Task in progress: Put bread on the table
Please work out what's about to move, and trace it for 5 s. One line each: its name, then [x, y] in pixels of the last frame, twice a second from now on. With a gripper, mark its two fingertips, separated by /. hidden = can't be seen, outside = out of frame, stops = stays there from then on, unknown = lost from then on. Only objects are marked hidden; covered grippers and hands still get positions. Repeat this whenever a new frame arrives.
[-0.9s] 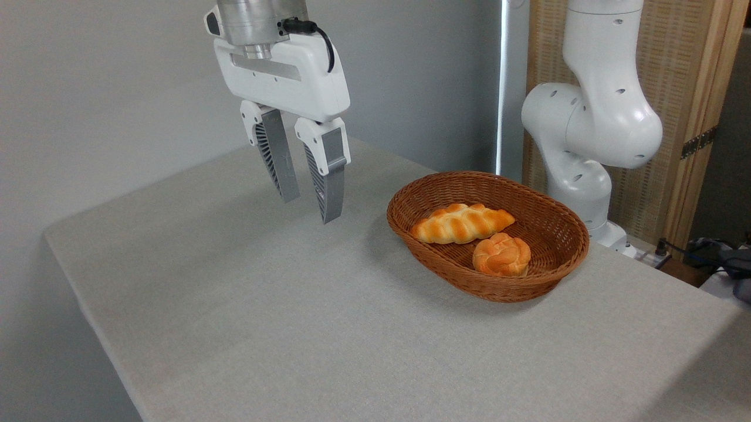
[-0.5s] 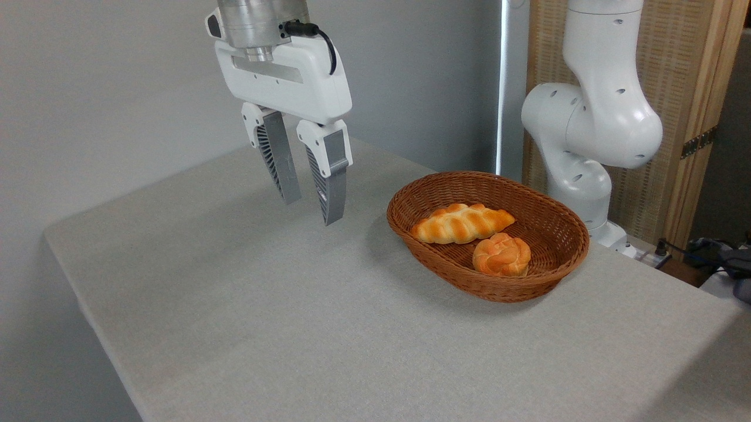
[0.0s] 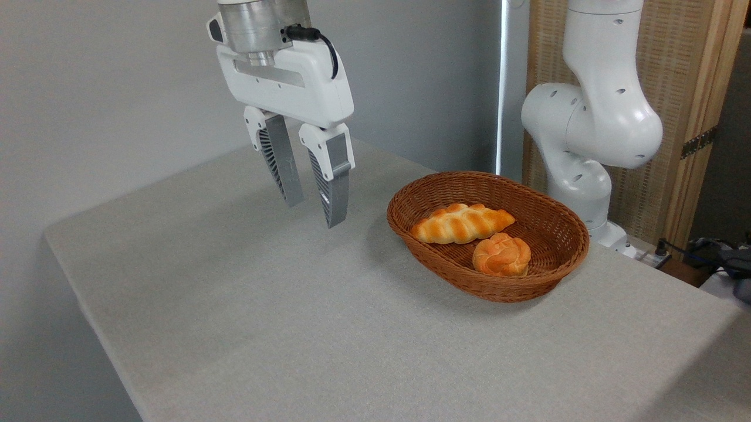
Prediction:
robot gripper: [295, 205]/[336, 225] [320, 205]/[360, 224] [394, 187]/[431, 208] [455, 179]/[489, 202] [465, 210]/[499, 235] [476, 233]/[509, 259] [483, 239]/[514, 265] [486, 241]/[516, 268] [488, 244]/[515, 268] [491, 247]/[513, 268] [493, 251]/[510, 268]

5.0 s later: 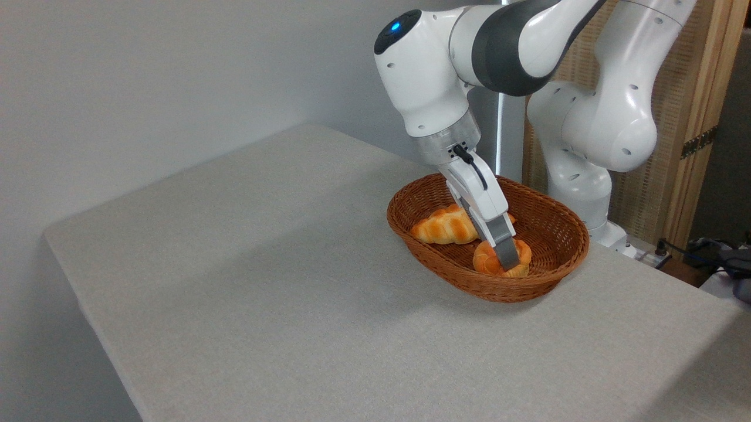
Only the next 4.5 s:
round orange bread roll: [502, 259] [501, 259] [486, 243] [439, 215] [355, 219] [305, 248] [287, 268] [275, 285] stops
robot gripper: [493, 251]/[510, 268] [495, 253]/[509, 267] [480, 236]/[493, 248] [434, 206]/[446, 218] [352, 211]/[364, 222] [302, 238]/[313, 251] [283, 249]/[298, 268] [270, 255]/[288, 280] [251, 245]/[274, 272] [255, 215]/[295, 241]

